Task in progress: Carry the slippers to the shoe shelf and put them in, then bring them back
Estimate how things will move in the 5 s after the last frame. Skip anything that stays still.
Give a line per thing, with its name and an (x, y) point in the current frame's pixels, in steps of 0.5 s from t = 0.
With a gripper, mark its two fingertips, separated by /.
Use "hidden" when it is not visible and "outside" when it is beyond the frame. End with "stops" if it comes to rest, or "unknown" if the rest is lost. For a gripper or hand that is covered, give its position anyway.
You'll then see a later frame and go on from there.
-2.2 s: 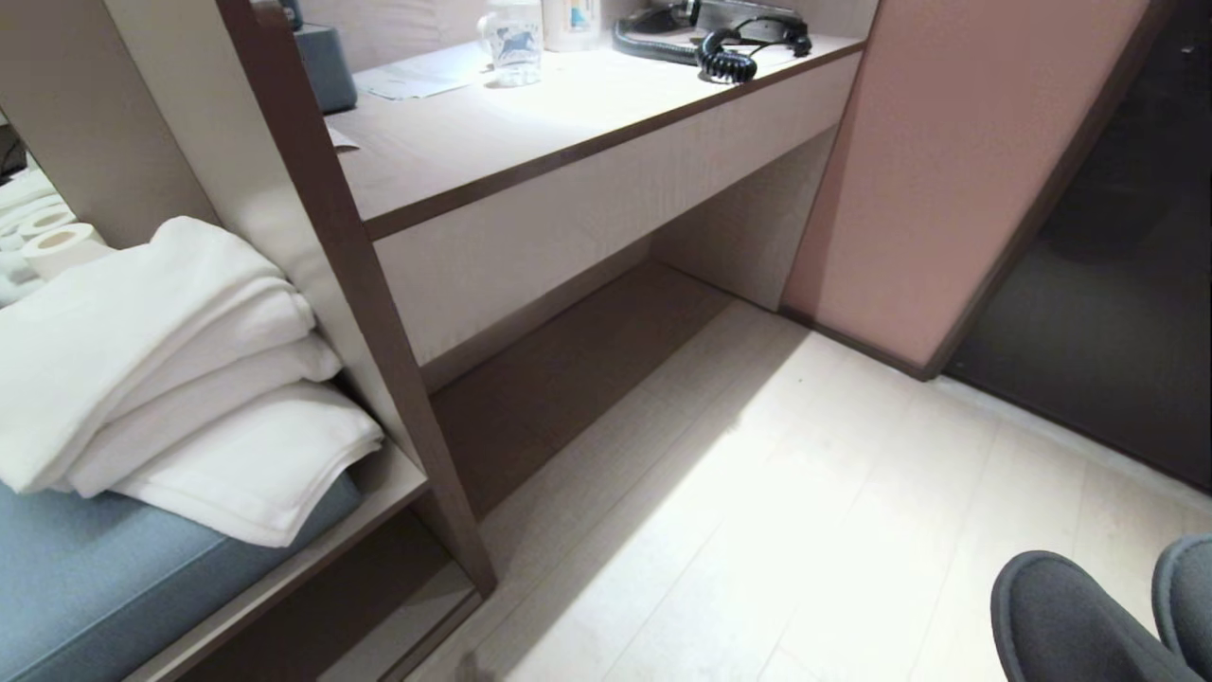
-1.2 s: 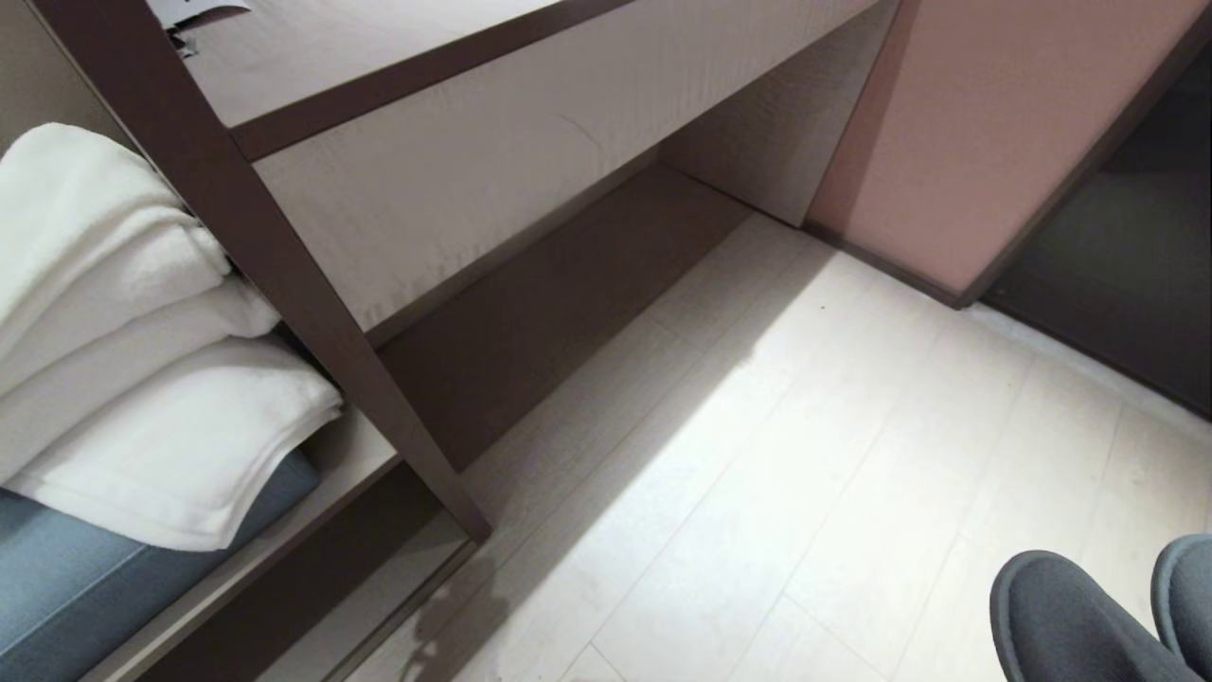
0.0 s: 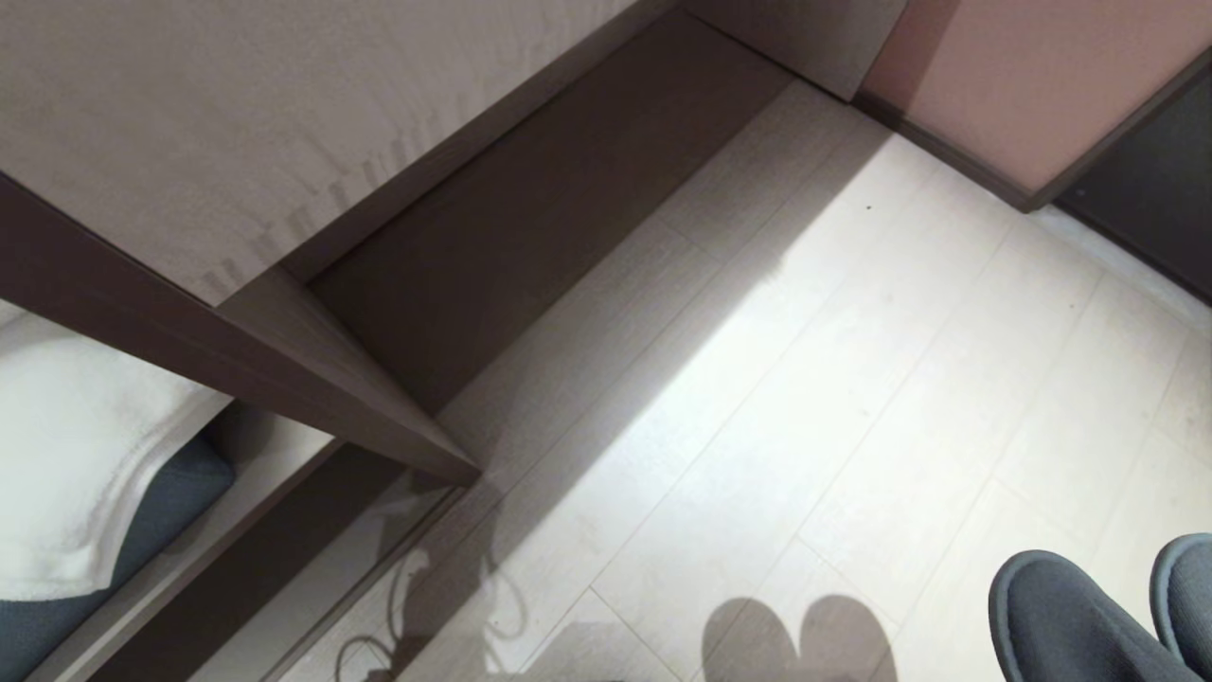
dark grey slipper: (1091, 644) (1090, 644) (1089, 644) (1091, 643) (1123, 627) (1005, 555) (864, 474) (718, 420) (648, 398) (623, 403) (621, 400)
dark grey slipper: (1197, 616) (1197, 616) (1197, 616) (1197, 613) (1202, 565) (1068, 474) (913, 375) (763, 348) (697, 339) (672, 348) (667, 343)
robot's right gripper: outside outside outside outside outside (1090, 524)/(1094, 522) (851, 390)/(853, 387) (710, 351)/(712, 348) (658, 347)/(660, 345) (634, 359)/(637, 357) (619, 377)/(641, 354)

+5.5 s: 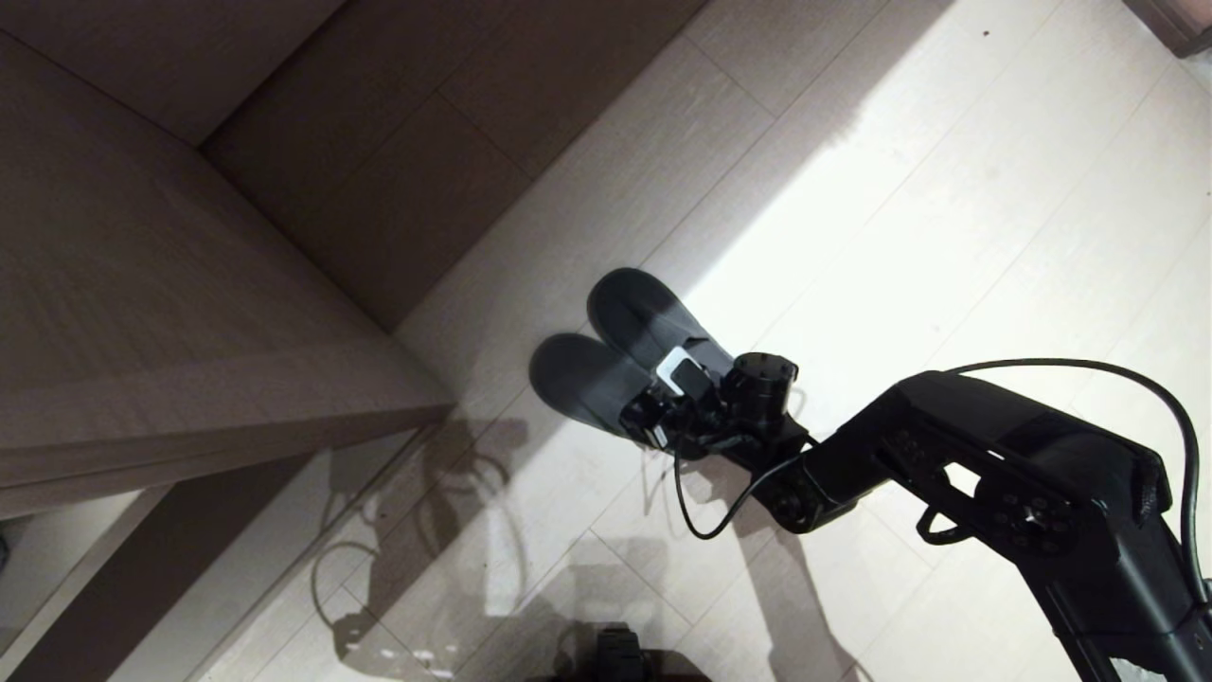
dark grey slipper: (667, 343) (674, 372) (678, 400) stops
robot's right gripper: (613, 399)/(650, 357) (629, 435)/(672, 378) (667, 460)/(717, 389) (681, 460)/(735, 387) (677, 444)/(706, 412) (647, 442)/(648, 441) (664, 471)/(666, 470) (672, 470)/(674, 469) (666, 468)/(668, 467) (663, 470)/(665, 469) (692, 469)/(694, 468)

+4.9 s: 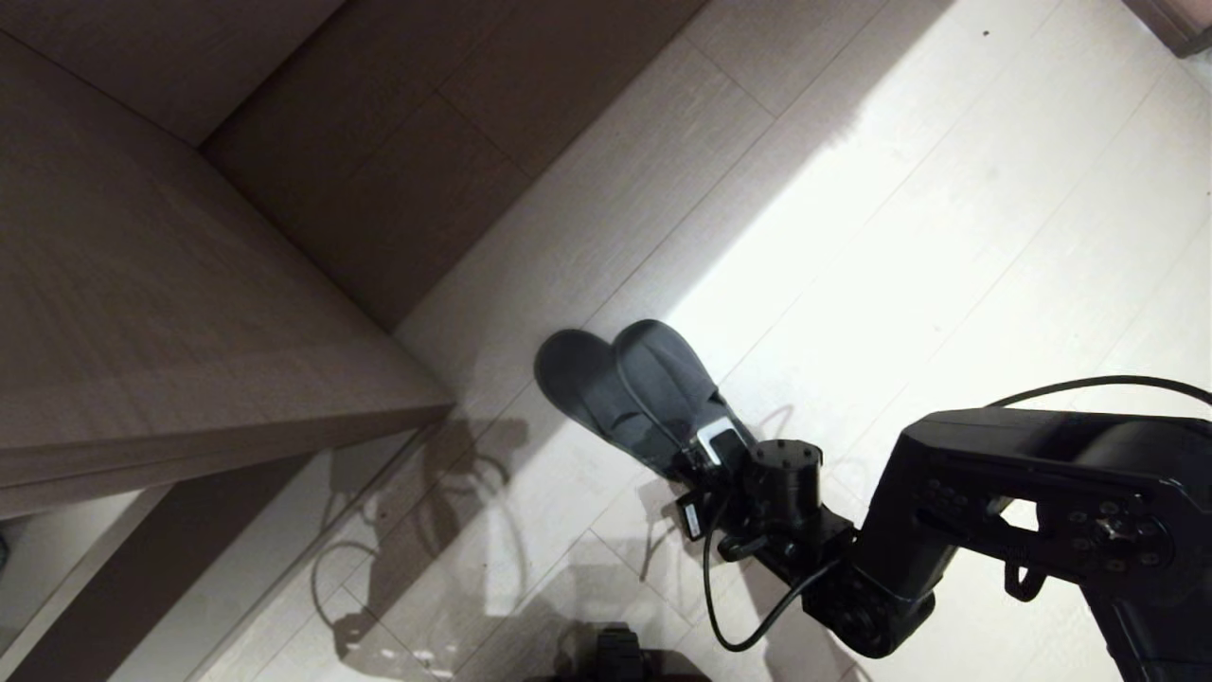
dark grey slipper: (621, 404) (616, 407) (615, 430) (617, 449) (617, 457) (617, 457) (617, 457) (628, 460) (642, 496) (644, 493) (653, 474)
robot's right gripper: (682, 471)/(684, 470) (708, 461)/(709, 460) (719, 447)/(721, 446) (732, 418)/(734, 417) (704, 412)/(706, 411) (668, 423)/(670, 422) (656, 445)/(658, 444) (677, 463)/(678, 462) (686, 503)/(688, 502) (701, 476)/(703, 476) (723, 450)/(725, 450)

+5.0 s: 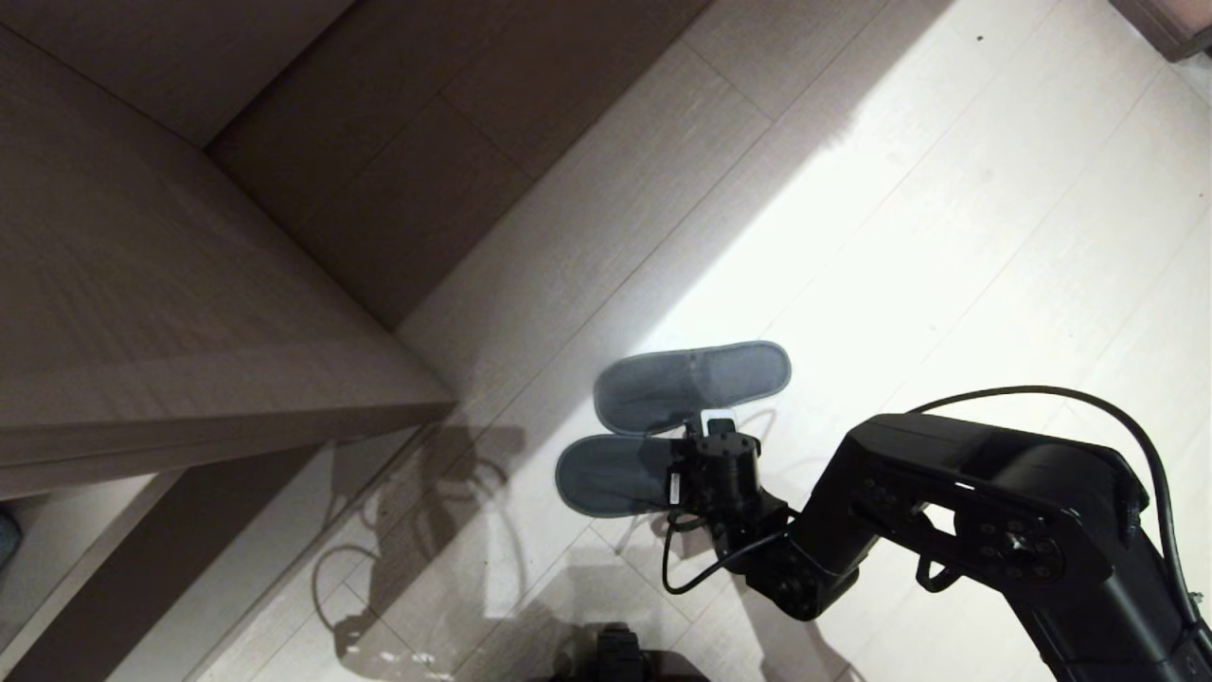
dark grey slipper: (653, 474) (695, 435) (701, 424) (701, 424) (701, 424) (701, 424) (700, 418) (699, 411) (704, 401) (712, 388) (720, 375)
dark grey slipper: (691, 383) (708, 359) (710, 350) (710, 350) (710, 350) (710, 350) (714, 344) (718, 337) (731, 328) (748, 316) (765, 305)
robot's right gripper: (723, 450)/(725, 450) (745, 412)/(747, 412) (740, 398)/(742, 398) (694, 437)/(696, 436) (638, 455)/(640, 454) (622, 482)/(624, 482) (639, 473)/(641, 472) (640, 453)/(642, 452) (656, 424)/(657, 424) (665, 398)/(667, 398) (658, 380)/(660, 379)

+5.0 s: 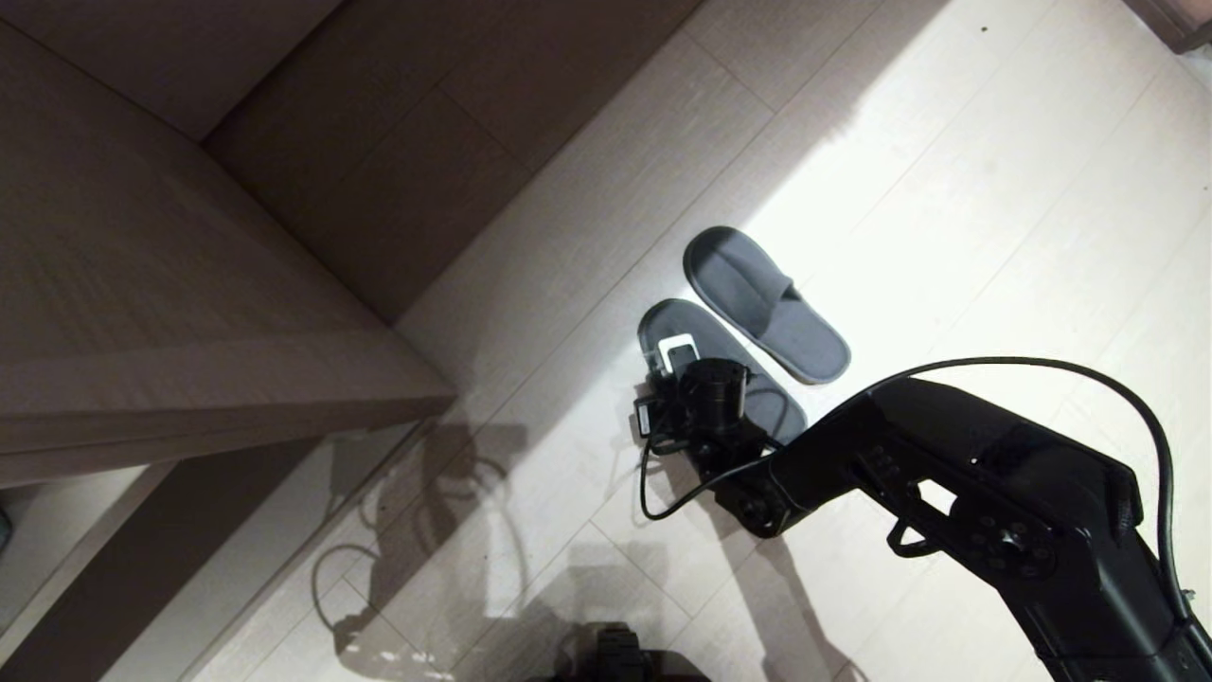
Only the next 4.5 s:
dark grey slipper: (720, 375) (720, 375) (720, 375) (720, 375) (720, 375) (720, 375) (720, 375) (720, 375) (714, 389) (707, 412)
dark grey slipper: (765, 305) (765, 305) (765, 305) (765, 305) (765, 305) (765, 305) (765, 305) (765, 305) (757, 323) (745, 351)
robot's right gripper: (658, 380)/(660, 379) (629, 343)/(632, 342) (705, 344)/(708, 343) (934, 359)/(937, 358) outside outside outside outside stops

